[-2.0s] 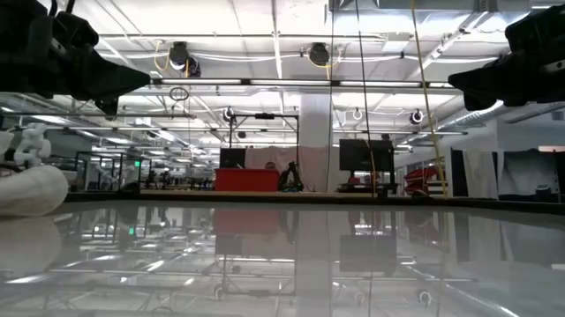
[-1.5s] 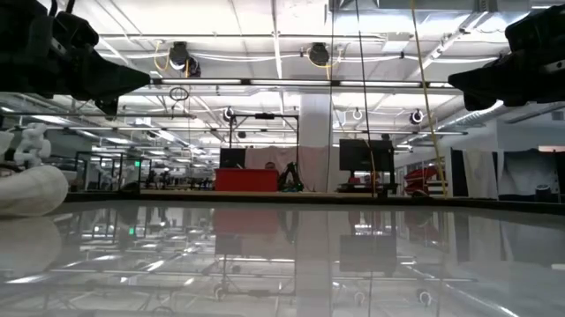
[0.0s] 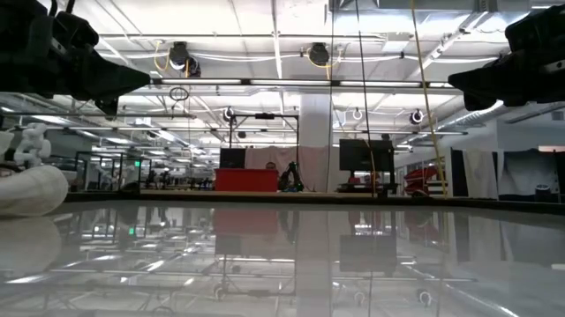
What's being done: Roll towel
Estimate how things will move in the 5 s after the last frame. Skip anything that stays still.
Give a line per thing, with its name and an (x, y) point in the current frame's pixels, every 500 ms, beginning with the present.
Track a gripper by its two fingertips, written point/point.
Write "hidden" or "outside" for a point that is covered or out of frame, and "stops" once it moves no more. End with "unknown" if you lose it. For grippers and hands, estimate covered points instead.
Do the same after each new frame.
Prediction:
robot's left gripper: (146, 80)/(145, 79) (146, 80)/(145, 78) (146, 80)/(145, 79) (146, 78)/(145, 76) (146, 68)/(145, 67) (140, 15)/(140, 15) outside outside outside outside (113, 29)/(111, 25)
robot's right gripper: (449, 79)/(449, 79) (449, 79)/(449, 79) (449, 79)/(449, 79) (449, 79)/(449, 79) (449, 78)/(449, 78) (449, 78)/(449, 78) (445, 81)/(445, 81) (447, 59)/(447, 59) outside outside (382, 54)/(382, 54)

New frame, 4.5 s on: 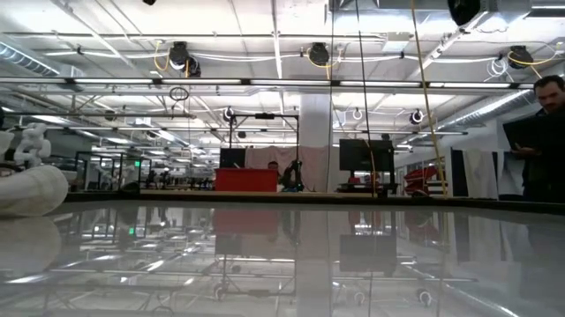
white towel: (19, 191) (19, 191) (19, 191) (20, 191) (23, 192) (24, 190) (24, 190) (24, 192) (31, 191) (62, 170) (93, 150)
robot's left gripper: outside (113, 29)/(111, 25) (38, 90)/(24, 67) outside (29, 165)/(21, 166) (55, 124)/(52, 124) (55, 142)/(5, 137) outside outside (75, 115)/(75, 115) (181, 13)/(181, 13)
robot's right gripper: outside (382, 54)/(382, 54) (369, 103)/(369, 103) (357, 110)/(357, 110) (366, 103)/(366, 103) (363, 97)/(363, 97) (366, 101)/(366, 101) (376, 103)/(376, 103) (376, 103)/(376, 103) (365, 83)/(365, 83) outside/(320, 7)

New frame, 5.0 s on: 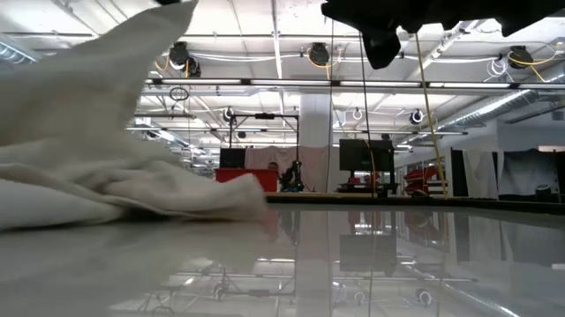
white towel: (93, 150) (121, 150) (149, 151) (177, 151) (217, 154) (258, 157) (247, 158) (217, 154) (205, 157) (212, 158) (249, 151)
robot's left gripper: (181, 13)/(181, 13) outside outside outside outside outside outside outside stops
robot's right gripper: outside/(320, 7) outside/(269, 24) (208, 35)/(227, 51) (214, 55)/(216, 56) (260, 31)/(260, 32) (337, 74)/(331, 80) (367, 66)/(347, 83) (299, 68)/(287, 80) (219, 108)/(223, 119) (225, 147)/(227, 146) (250, 108)/(250, 109)

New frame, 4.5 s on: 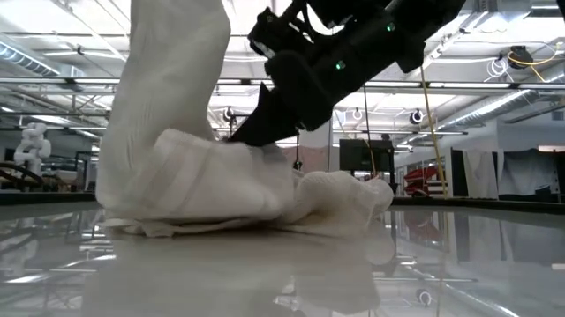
white towel: (212, 158) (249, 151) (287, 143) (328, 141) (375, 148) (382, 168) (384, 175) (384, 178) (384, 180) (387, 177) (384, 152)
robot's left gripper: outside outside outside outside (281, 46)/(281, 46) (284, 60)/(284, 60) (234, 41)/(234, 41) (224, 51)/(224, 51) (227, 65)/(227, 65) (233, 60)/(233, 60) (252, 27)/(252, 27)
robot's right gripper: (225, 147)/(227, 146) (250, 108)/(250, 109) (302, 60)/(301, 61) (330, 10)/(330, 10) (359, 31)/(359, 34) (388, 60)/(379, 69) (307, 122)/(307, 115) (314, 184)/(307, 169) (319, 205)/(316, 196) (316, 166)/(316, 166) (334, 69)/(334, 69)

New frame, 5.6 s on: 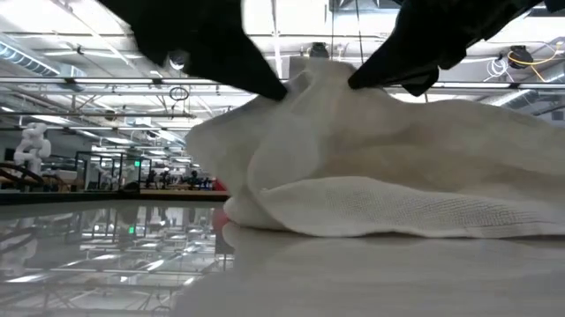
white towel: (380, 165) (380, 166) (373, 177) (364, 180) (364, 180) (363, 180) (362, 179) (362, 181) (362, 183) stops
robot's left gripper: (281, 86)/(281, 86) (293, 85)/(293, 85) (292, 81)/(292, 81) (294, 79)/(294, 79) (293, 78)/(293, 78) (291, 76)/(291, 76) (289, 75)/(289, 75) (248, 87)/(248, 87) (247, 147)/(247, 147) (250, 139)/(250, 139) (264, 129)/(264, 129)
robot's right gripper: (349, 84)/(349, 84) (362, 90)/(362, 91) (371, 91)/(367, 97) (365, 71)/(357, 91) (337, 71)/(336, 95) (329, 104)/(327, 122) (323, 124)/(323, 125) (320, 118)/(320, 118) (317, 102)/(317, 102) (309, 114)/(310, 116) (298, 103)/(301, 119)

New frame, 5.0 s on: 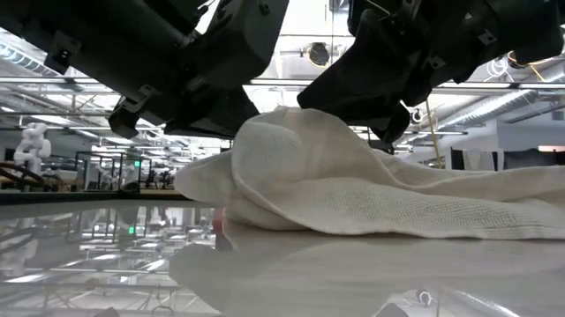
white towel: (363, 186) (363, 186) (363, 186) (363, 186) (363, 186) (363, 187) (364, 186) (367, 181) (373, 179) (375, 180) (371, 175)
robot's left gripper: (264, 129)/(264, 129) (264, 125)/(264, 125) (264, 123)/(264, 123) (264, 122)/(264, 122) (264, 122)/(264, 122) (264, 122)/(264, 122) (233, 74)/(248, 67) (275, 96)/(282, 99) (307, 113)/(304, 127) (315, 120)/(311, 128) (310, 106)/(310, 107)
robot's right gripper: (298, 103)/(301, 119) (282, 93)/(288, 112) (279, 87)/(285, 108) (276, 84)/(284, 111) (263, 106)/(273, 130) (267, 116)/(268, 119) (271, 118)/(271, 119) (299, 79)/(299, 80) (320, 70)/(320, 71) (322, 75)/(321, 75) (319, 82)/(318, 83)

